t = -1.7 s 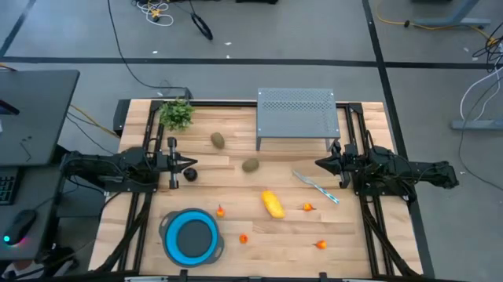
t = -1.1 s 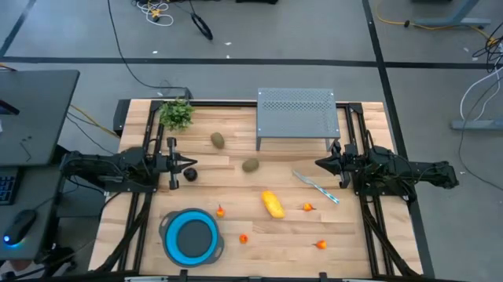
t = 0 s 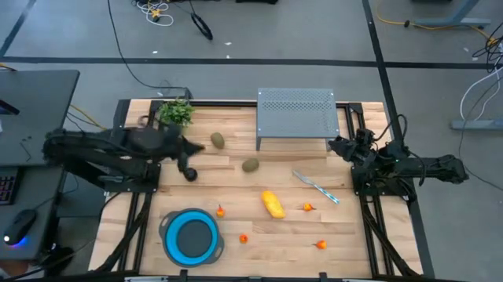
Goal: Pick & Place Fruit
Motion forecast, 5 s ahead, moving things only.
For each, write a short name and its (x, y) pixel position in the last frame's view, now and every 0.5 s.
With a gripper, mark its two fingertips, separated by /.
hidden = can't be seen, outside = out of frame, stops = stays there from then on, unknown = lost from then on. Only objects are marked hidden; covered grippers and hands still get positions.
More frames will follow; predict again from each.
blue and gray colander: (191, 237) (191, 237) (191, 237) (191, 241) (207, 235) (260, 144) (279, 94) (274, 89) stops
robot's left gripper: (207, 154)/(207, 154) (199, 194)/(197, 203) (201, 205)/(198, 216) (200, 216)/(199, 219) (209, 216)/(209, 216) (263, 131)/(263, 131) (262, 94)/(262, 94) (255, 96)/(256, 96) (254, 96)/(257, 95) (252, 97)/(260, 96) (237, 95)/(245, 97)

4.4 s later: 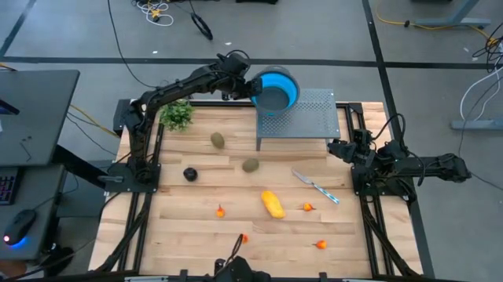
knife with blue patterned handle: (316, 187) (316, 187) (316, 187) (316, 187) (316, 187) (316, 187) (317, 187) (317, 186) (316, 187) (313, 190) (304, 196)
robot's left gripper: (251, 96)/(259, 95) (245, 95)/(253, 95) (219, 106)/(228, 114) (222, 136)/(230, 145) (222, 147)/(229, 156) (225, 151)/(233, 159) (225, 153)/(234, 161) (226, 155)/(234, 163) (226, 156)/(234, 164) stops
robot's right gripper: (328, 145)/(328, 145) (328, 146)/(328, 146) (319, 166)/(319, 166) (329, 190)/(330, 188) (323, 197)/(326, 192) (321, 192)/(326, 186) (322, 191)/(324, 185) (322, 190)/(323, 186) (320, 190)/(321, 188) (315, 194)/(316, 193) (305, 203)/(305, 201)

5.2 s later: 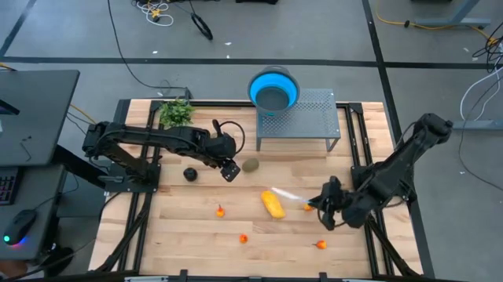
knife with blue patterned handle: (302, 200) (329, 161) (327, 117) (320, 111) stops
robot's left gripper: (227, 160)/(235, 168) (236, 156)/(243, 165) (244, 155)/(248, 165) (247, 154)/(251, 164) (247, 154)/(252, 164) (247, 154)/(252, 165) (247, 154)/(252, 165) (234, 158)/(238, 169) (234, 175)/(237, 185) (245, 153)/(253, 166) (248, 157)/(255, 169)
robot's right gripper: (309, 203)/(309, 201) (325, 152)/(327, 152) (326, 120)/(327, 120) (319, 112)/(321, 112) (315, 115)/(317, 115) (314, 116)/(318, 116) (321, 118)/(328, 118) (317, 176)/(318, 172) (323, 205)/(325, 200) (329, 202)/(331, 196) (327, 200)/(329, 195)

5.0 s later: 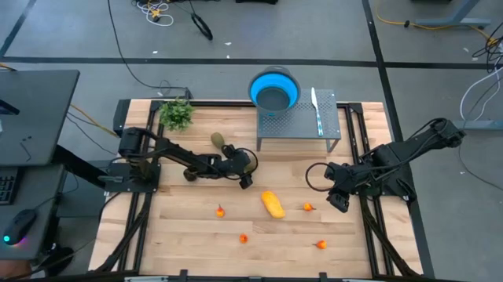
brown kiwi: (249, 164) (249, 164) (238, 178) (272, 117) (275, 87) (274, 87) (274, 92) (273, 97) (272, 103) stops
robot's left gripper: (248, 157)/(255, 169) (249, 160)/(254, 170) (239, 171)/(240, 183) (274, 112)/(276, 125) (272, 82)/(280, 92) (269, 85)/(278, 91) (270, 87)/(278, 95) (271, 88)/(280, 97) (280, 87)/(288, 97) (248, 131)/(252, 147) (225, 176)/(232, 190)
robot's right gripper: (327, 200)/(329, 195) (326, 199)/(328, 194) (324, 197)/(327, 192) (317, 186)/(319, 181) (313, 184)/(316, 179) (311, 184)/(314, 179) (312, 184)/(315, 179) (312, 185)/(315, 180) (310, 183)/(313, 178) (305, 194)/(305, 187) (288, 211)/(291, 198)

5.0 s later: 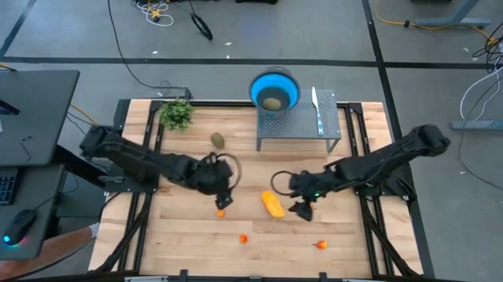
yellow mango: (273, 204) (273, 204) (272, 203) (255, 184) (246, 153) (268, 89) (274, 84) (279, 89) (278, 91) stops
robot's left gripper: (225, 176)/(232, 190) (201, 181)/(206, 194) (198, 180)/(204, 193) (199, 174)/(207, 186) (201, 171)/(209, 182) (206, 163)/(216, 172) (211, 151)/(221, 157) (211, 149)/(221, 155) (211, 151)/(221, 158) (212, 151)/(222, 157) (223, 135)/(228, 146)
robot's right gripper: (288, 211)/(291, 198) (271, 212)/(280, 199) (269, 209)/(277, 197) (266, 216)/(270, 207) (235, 153)/(237, 143) (265, 96)/(270, 85) (274, 91)/(280, 81) (276, 97)/(283, 88) (275, 98)/(283, 88) (274, 85)/(283, 75) (281, 122)/(286, 110)

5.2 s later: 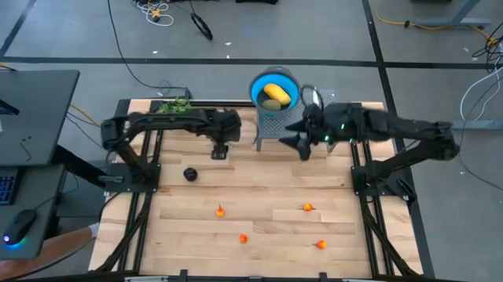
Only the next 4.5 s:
brown kiwi: (218, 140) hidden (219, 142) (225, 160) (243, 177) (252, 181) (254, 181) (254, 181) (272, 198) (280, 188)
robot's left gripper: (229, 134)/(227, 148) (227, 133)/(221, 147) (218, 138)/(213, 151) (220, 158)/(219, 167) (255, 184)/(249, 190) (261, 184)/(255, 189) (261, 183)/(256, 188) (262, 182)/(257, 188) (264, 170)/(260, 178) (240, 165)/(243, 178)
robot's right gripper: (279, 140)/(285, 129) (271, 154)/(277, 144) (271, 155)/(277, 145) (274, 173)/(277, 162) (274, 191)/(271, 174) (266, 187)/(260, 165) (259, 194)/(250, 172) (257, 193)/(249, 175) (266, 202)/(261, 188) (307, 224)/(297, 217)

